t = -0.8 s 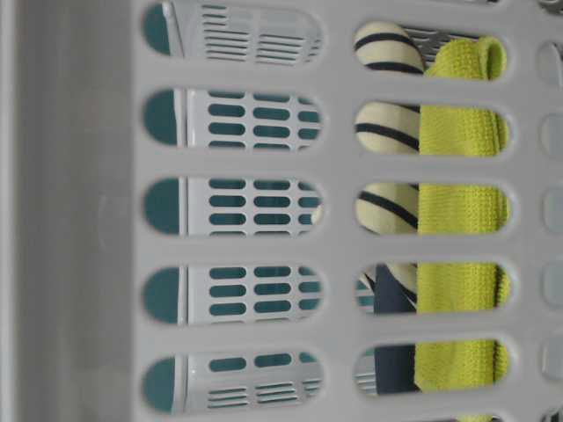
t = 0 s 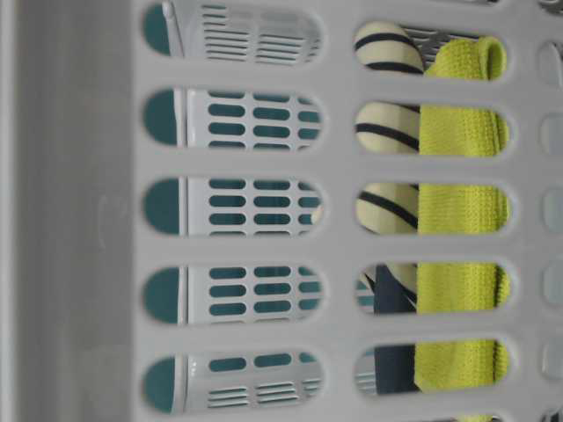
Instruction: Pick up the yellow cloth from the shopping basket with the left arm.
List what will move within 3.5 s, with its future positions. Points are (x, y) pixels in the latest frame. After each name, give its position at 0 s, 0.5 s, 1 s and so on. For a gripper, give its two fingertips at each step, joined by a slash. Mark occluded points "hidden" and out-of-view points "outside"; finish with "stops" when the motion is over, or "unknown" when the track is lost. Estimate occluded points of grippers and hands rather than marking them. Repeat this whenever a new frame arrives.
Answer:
yellow cloth: (463, 229) (463, 229) (464, 230) (466, 232) (457, 241) (320, 223) hidden hidden
robot gripper: outside outside (282, 264)/(286, 283) (489, 237)/(499, 262) (475, 244)/(481, 265) (323, 229)/(322, 251) outside outside

